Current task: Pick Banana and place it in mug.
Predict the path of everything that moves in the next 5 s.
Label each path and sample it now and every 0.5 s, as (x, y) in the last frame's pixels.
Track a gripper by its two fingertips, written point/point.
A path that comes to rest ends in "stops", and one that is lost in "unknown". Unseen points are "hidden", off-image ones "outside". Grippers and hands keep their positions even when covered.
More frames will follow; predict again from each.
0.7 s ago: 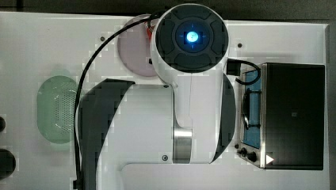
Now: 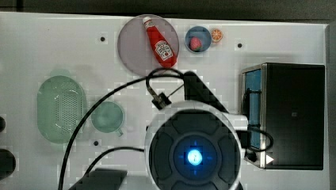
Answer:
peeled yellow banana: hidden (170, 112) (170, 112) (170, 112) hidden hidden hidden hidden hidden hidden (111, 124)
gripper: (192, 133)/(168, 103) (192, 133)/(174, 114) (188, 119)/(168, 107) (182, 118)/(164, 108) (181, 119)/(170, 114) (185, 116)/(176, 111) (186, 114)/(175, 109) (163, 108)/(149, 104) (105, 126)/(93, 125) (99, 127)/(87, 123) (105, 131)/(93, 126)

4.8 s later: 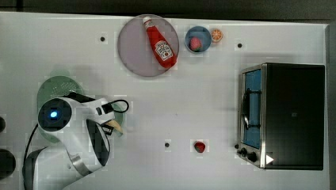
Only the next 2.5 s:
peeled yellow banana: (111, 124) hidden hidden hidden (110, 113) (110, 113)
gripper: (104, 128)/(93, 124) (107, 127)/(88, 118) (119, 123)/(97, 110) (146, 108)/(123, 85) (215, 130)/(196, 95) (200, 130)/(181, 98)

